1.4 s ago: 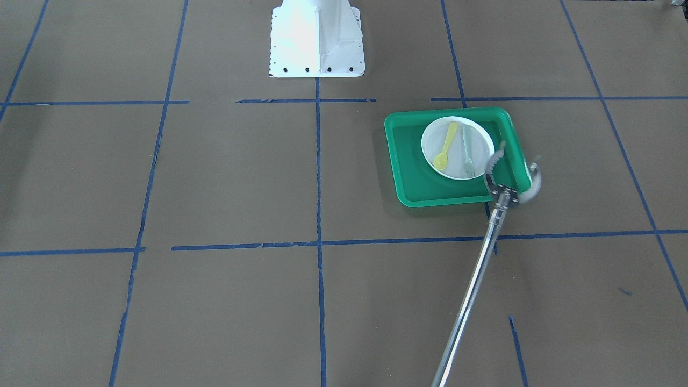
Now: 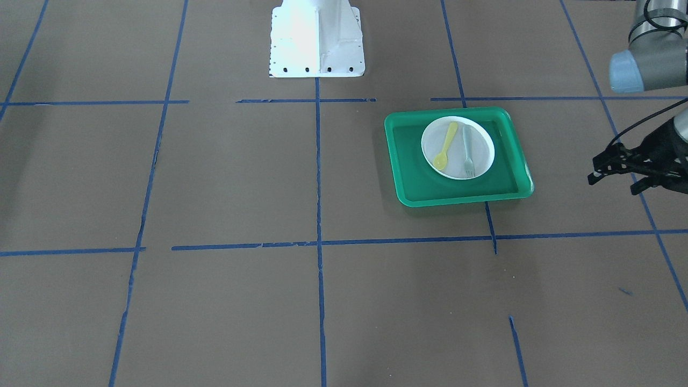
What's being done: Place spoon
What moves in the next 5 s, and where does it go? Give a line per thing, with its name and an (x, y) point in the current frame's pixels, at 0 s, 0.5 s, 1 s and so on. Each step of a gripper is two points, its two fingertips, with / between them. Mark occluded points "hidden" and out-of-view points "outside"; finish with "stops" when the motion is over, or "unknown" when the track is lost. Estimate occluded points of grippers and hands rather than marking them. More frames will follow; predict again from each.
yellow plastic spoon: (445, 149) (445, 149) (445, 149) (445, 149) (445, 149) (447, 149) (448, 149) (444, 150) (432, 153) (421, 157) (415, 164)
robot's left gripper: (633, 192)/(593, 182) (529, 175)/(493, 165) (478, 160)/(448, 151) (469, 156)/(441, 148) (463, 155)/(443, 149) (461, 154)/(443, 149) (458, 153)/(444, 150) (453, 150)/(447, 149) (447, 142)/(442, 140) (422, 156)/(416, 155) (416, 164)/(410, 164)

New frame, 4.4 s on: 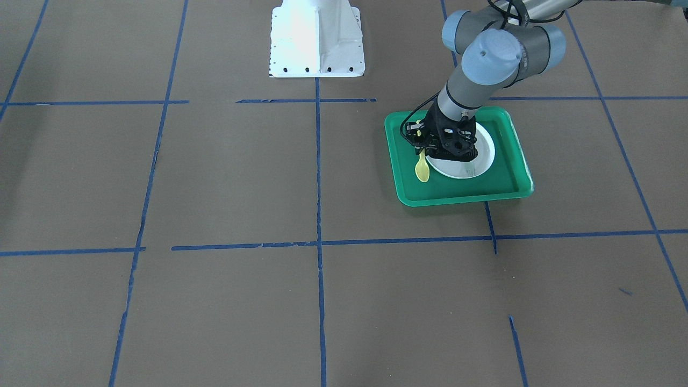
yellow plastic spoon: (421, 156) (416, 163) (413, 167) stops
robot's left gripper: (425, 153)/(419, 152) (417, 164)/(411, 164) (416, 165)/(410, 165) (427, 164)/(405, 164) (483, 174)/(447, 173) (616, 170)/(573, 167) outside/(666, 157) outside stops

